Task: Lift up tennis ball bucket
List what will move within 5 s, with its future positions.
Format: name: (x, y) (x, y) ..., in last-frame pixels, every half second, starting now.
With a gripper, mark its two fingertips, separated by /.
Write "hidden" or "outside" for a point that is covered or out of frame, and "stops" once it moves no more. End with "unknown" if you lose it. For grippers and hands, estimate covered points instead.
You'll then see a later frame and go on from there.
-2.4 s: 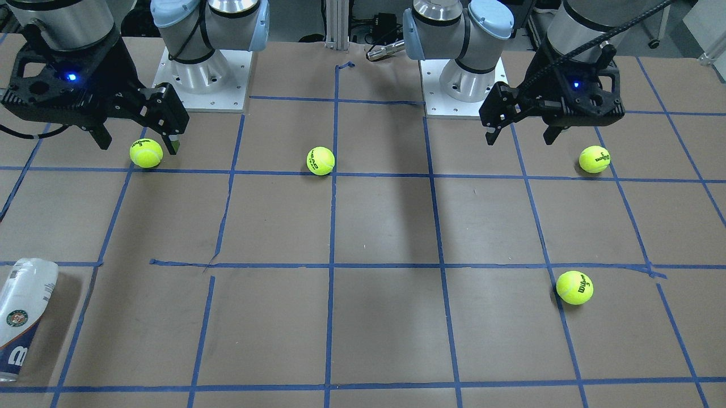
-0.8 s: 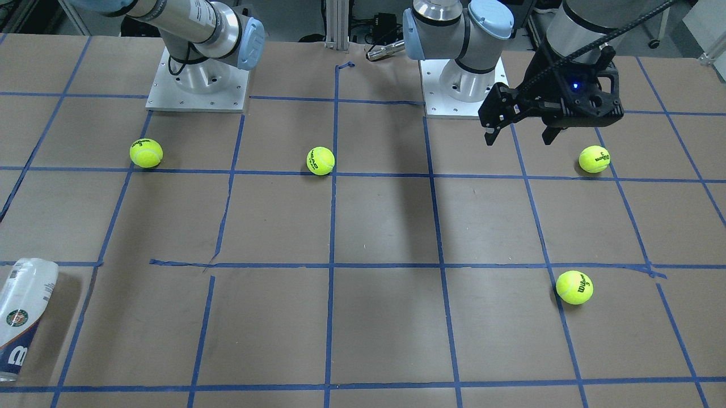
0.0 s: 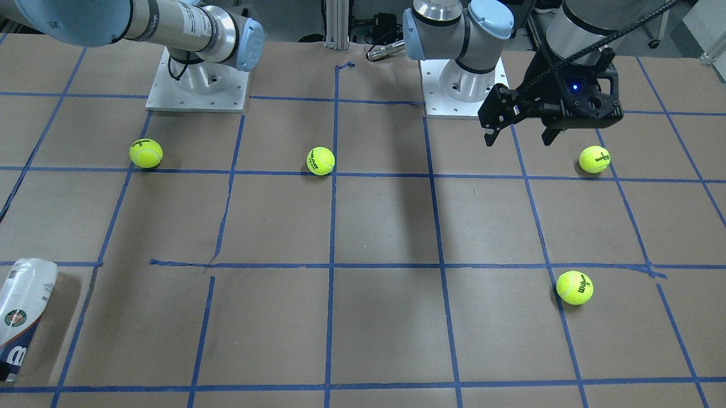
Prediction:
clear tennis ball can with white and blue label: (22, 320) (16, 320) (11, 321) (56, 329) (152, 346) (263, 311) (333, 283) (348, 277) (360, 275) (369, 278) (372, 280)
robot's left gripper: (542, 142)/(490, 143) (544, 141)/(491, 142) (545, 141)/(492, 142) (545, 142)/(493, 143) (556, 142)/(503, 143) (572, 140)/(519, 144) stops
robot's right gripper: (3, 377)/outside (11, 382)/outside (8, 386)/outside (28, 393)/outside (216, 370)/outside (349, 312)/(336, 352) (399, 271)/(399, 305) (408, 264)/(413, 296) (413, 259)/(418, 291) (422, 251)/(429, 287) (398, 256)/(399, 297)

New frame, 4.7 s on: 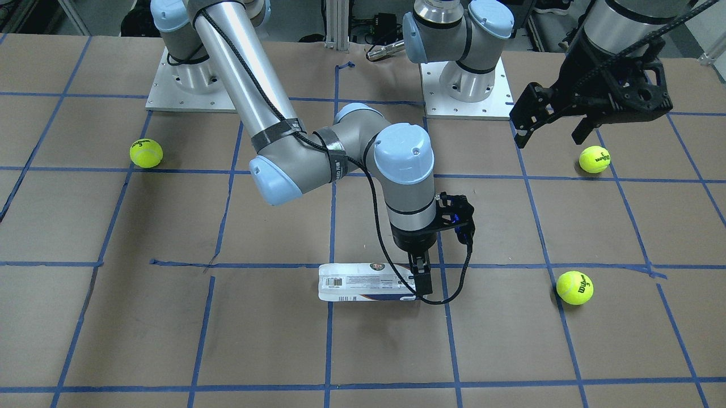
clear tennis ball can with white and blue label: (372, 280) (372, 280) (372, 280) (372, 280) (372, 280) (372, 280) (372, 280) (373, 279) (380, 284) (410, 307) (420, 315)
robot's left gripper: (573, 141)/(520, 145) (572, 143)/(520, 148) (552, 184)/(504, 186) (503, 250)/(463, 250) (461, 283)/(428, 282) (432, 288)/(404, 287) (423, 285)/(397, 287) (418, 282)/(395, 286) (410, 289)/(403, 291) (430, 317)/(428, 318) (454, 333)/(452, 334)
robot's right gripper: (418, 253)/(424, 290) (358, 259)/(351, 304) (241, 243)/(201, 290) (170, 185)/(105, 214) (171, 126)/(104, 132) (171, 112)/(107, 109) (170, 122)/(107, 115) stops

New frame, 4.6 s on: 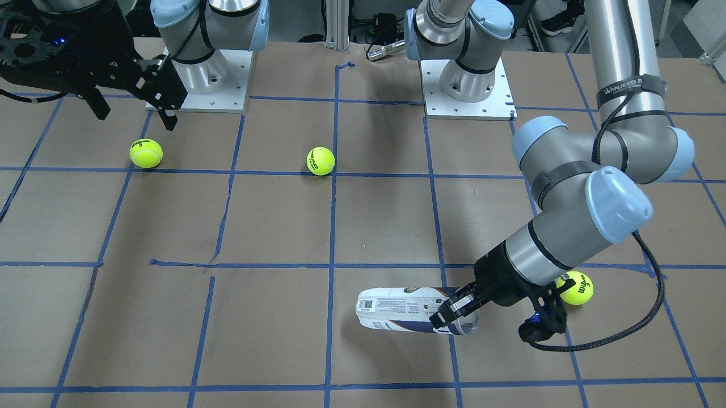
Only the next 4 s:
clear tennis ball can with white and blue label: (415, 311) (421, 316) (427, 321) (421, 321) stops
robot's left gripper: (435, 321)/(433, 322) (454, 334)/(452, 335) (426, 322)/(423, 322) (399, 314)/(395, 314) (402, 312)/(383, 311) (431, 288)/(376, 286) (534, 236)/(470, 236) (601, 175)/(541, 176) (586, 158)/(531, 162)

